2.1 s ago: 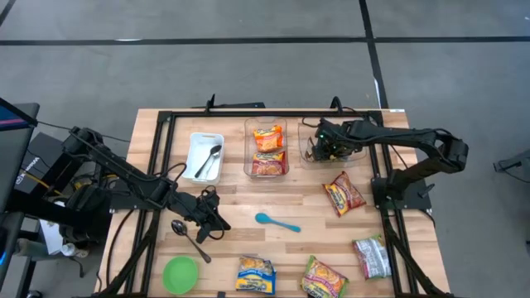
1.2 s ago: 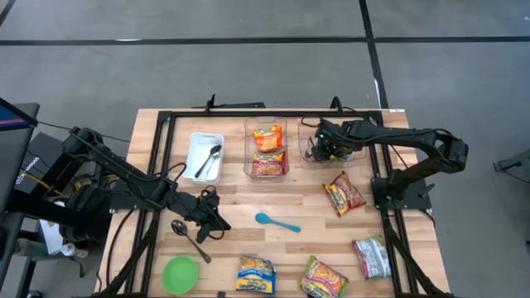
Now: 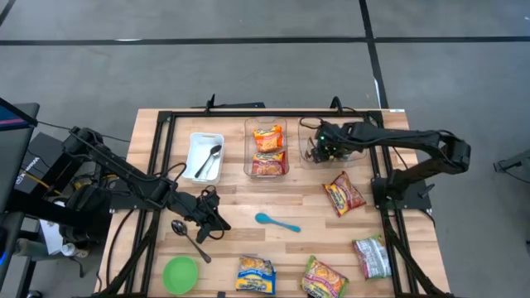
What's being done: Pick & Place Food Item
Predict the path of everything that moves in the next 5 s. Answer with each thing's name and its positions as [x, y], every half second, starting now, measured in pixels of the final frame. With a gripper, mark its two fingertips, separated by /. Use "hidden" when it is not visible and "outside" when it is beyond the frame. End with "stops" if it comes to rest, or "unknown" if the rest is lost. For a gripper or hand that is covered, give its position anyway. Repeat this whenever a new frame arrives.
robot's right gripper: [322, 155]/[333, 151] [326, 150]/[337, 148] [324, 153]/[336, 150] [324, 153]/[336, 150] [323, 156]/[335, 153] [323, 155]/[334, 153] [321, 156]/[337, 153] [322, 154]/[338, 151] [326, 148]/[341, 146] [325, 174]/[336, 168] [330, 213]/[338, 202]

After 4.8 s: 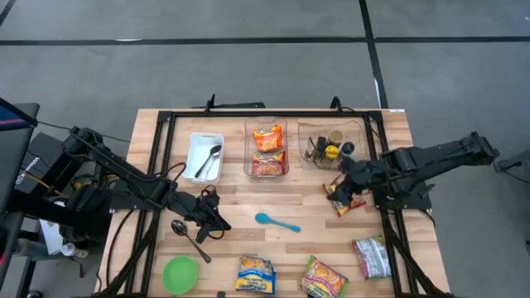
green and pink ramen packet: [324, 280] [324, 280] [324, 280] [324, 280] [324, 280] [324, 281] [324, 281] [324, 281] [323, 282] [317, 279] [305, 265]
robot's right gripper: [327, 198]/[336, 188] [329, 235]/[334, 222] [315, 247]/[323, 236] [310, 262]/[318, 251] [313, 268]/[319, 256] [314, 268]/[318, 258] [314, 266]/[316, 262] [315, 265]/[315, 263] [315, 264]/[315, 264] [307, 266]/[307, 266] [298, 261]/[298, 261]

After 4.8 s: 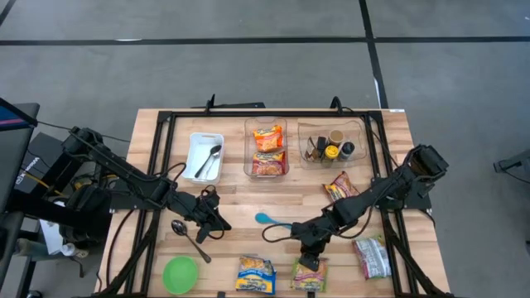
green and pink ramen packet: [310, 274] [297, 250] [287, 232] [280, 216] [277, 204] [275, 187] [271, 156] [270, 148] [269, 154] [268, 159] [268, 162]
robot's right gripper: [301, 263]/[301, 263] [291, 247]/[291, 247] [290, 225]/[290, 225] [285, 208]/[285, 208] [282, 196]/[282, 196] [282, 182]/[282, 182] [281, 151]/[281, 151] [280, 139]/[280, 139] [278, 142]/[278, 142] [272, 158]/[272, 158] [269, 162]/[269, 162]

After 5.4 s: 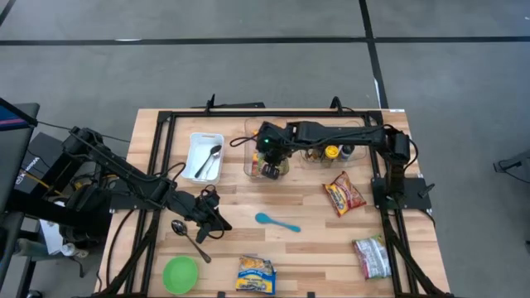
robot's right gripper: [265, 160]/[266, 160] [262, 160]/[264, 155] [262, 156]/[265, 148] [270, 161]/[270, 161] [269, 160]/[269, 160] [265, 162]/[265, 162] [265, 162]/[265, 162] [264, 159]/[264, 159] [275, 172]/[275, 172] [291, 190]/[291, 190] [300, 216]/[300, 216]

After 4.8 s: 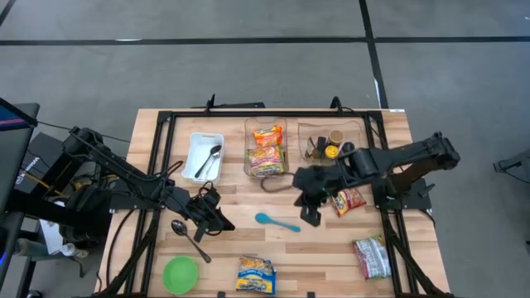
robot's right gripper: [295, 204]/[295, 204] [311, 220]/[311, 220] [337, 215]/[337, 215] [349, 220]/[349, 220] [350, 232]/[350, 232] [352, 239]/[352, 239] [357, 246]/[357, 246] [358, 244]/[359, 244] [354, 249]/[362, 243] stops

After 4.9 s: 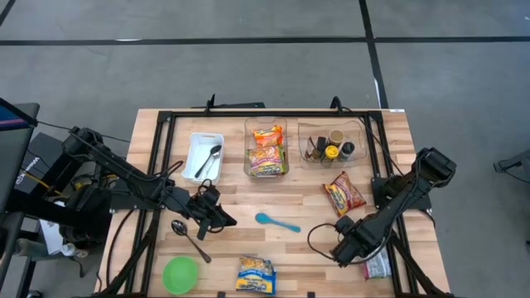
white-backed ramen packet with green edges: [373, 257] [375, 259] [376, 260] [375, 259] [373, 257] hidden [313, 223] [299, 211] [286, 185] [276, 147] [267, 118]
robot's right gripper: [354, 248]/[360, 244] [354, 249]/[359, 245] [356, 250]/[360, 246] [358, 248]/[358, 248] [353, 241]/[353, 241] [328, 227]/[328, 227] [309, 217]/[309, 217] [301, 202]/[301, 202] [279, 177]/[279, 177] [257, 131]/[257, 131] [266, 103]/[266, 103]

